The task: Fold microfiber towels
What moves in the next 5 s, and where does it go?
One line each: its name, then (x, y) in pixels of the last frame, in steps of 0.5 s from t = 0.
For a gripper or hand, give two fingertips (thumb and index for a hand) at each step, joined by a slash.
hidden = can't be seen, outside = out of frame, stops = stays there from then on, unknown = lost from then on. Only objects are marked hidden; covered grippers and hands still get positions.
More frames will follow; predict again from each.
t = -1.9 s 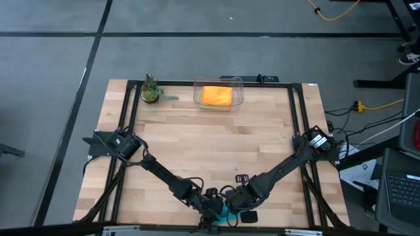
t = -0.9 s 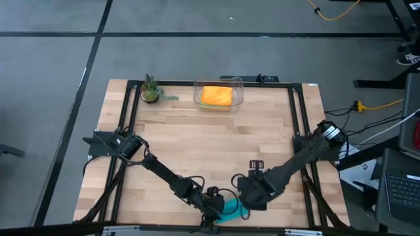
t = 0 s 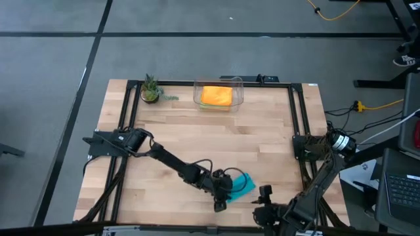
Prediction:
teal microfiber towel: (238, 188) (238, 183) (238, 182) (238, 182) (238, 181) (237, 180) (234, 153) (224, 103) (217, 90) stops
hand on the left: outside outside outside outside outside outside outside (71, 129)/(75, 134) (96, 94)/(91, 102) outside outside
robot's left gripper: (230, 193)/(230, 199) (232, 188)/(233, 193) (232, 188)/(233, 193) (232, 188)/(232, 193) (232, 187)/(233, 192) (220, 178)/(220, 184) (206, 162)/(207, 168) (193, 136)/(194, 141) (192, 129)/(195, 134) stops
robot's right gripper: (254, 213)/(252, 204) (246, 196)/(246, 183) (243, 188)/(241, 176) (243, 188)/(239, 177) (243, 186)/(242, 181) (242, 181)/(241, 180) (237, 154)/(237, 153) (227, 103)/(228, 102) (217, 91)/(218, 90) (217, 100)/(220, 90) (223, 94)/(228, 83)

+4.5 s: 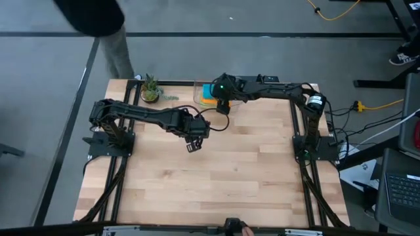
robot's left gripper: (192, 129)/(194, 134) (192, 127)/(194, 132) (192, 124)/(194, 130) (190, 125)/(191, 131) (182, 118)/(183, 123) (172, 121)/(173, 126) (171, 126)/(171, 131) stops
robot's right gripper: (217, 99)/(219, 90) (222, 94)/(226, 83) (237, 106)/(242, 96) (245, 116)/(251, 106) (250, 132)/(254, 122) (249, 133)/(252, 124) (249, 134)/(253, 124) (255, 137)/(258, 126) (263, 144)/(262, 132) stops

